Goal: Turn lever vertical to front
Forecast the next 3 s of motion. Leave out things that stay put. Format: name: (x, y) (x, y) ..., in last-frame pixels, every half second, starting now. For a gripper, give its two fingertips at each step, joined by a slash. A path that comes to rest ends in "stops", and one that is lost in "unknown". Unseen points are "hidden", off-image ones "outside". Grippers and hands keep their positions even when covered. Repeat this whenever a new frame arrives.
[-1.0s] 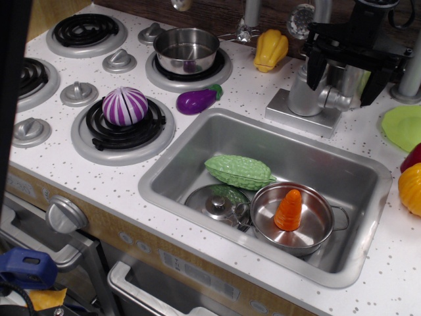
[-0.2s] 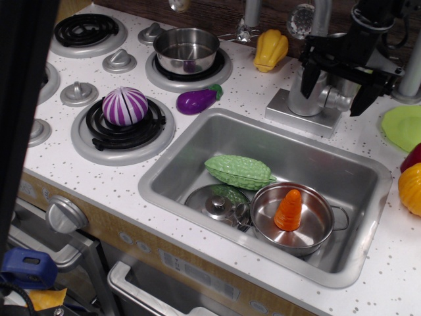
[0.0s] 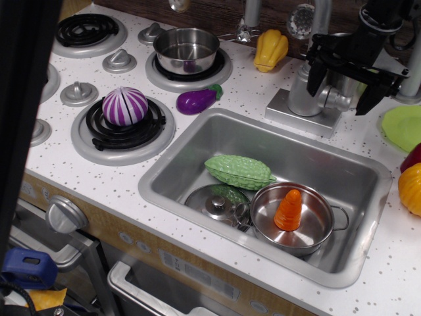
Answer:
silver faucet lever: (345, 88) (345, 88) (345, 88) (345, 89) (344, 91) (341, 97) (339, 102)
black robot gripper: (311, 97)/(358, 115) (320, 89)/(365, 106) (328, 82)/(372, 97) (333, 87)/(361, 97) (332, 92)/(357, 101) (327, 108)/(353, 113) (325, 119)/(351, 123)

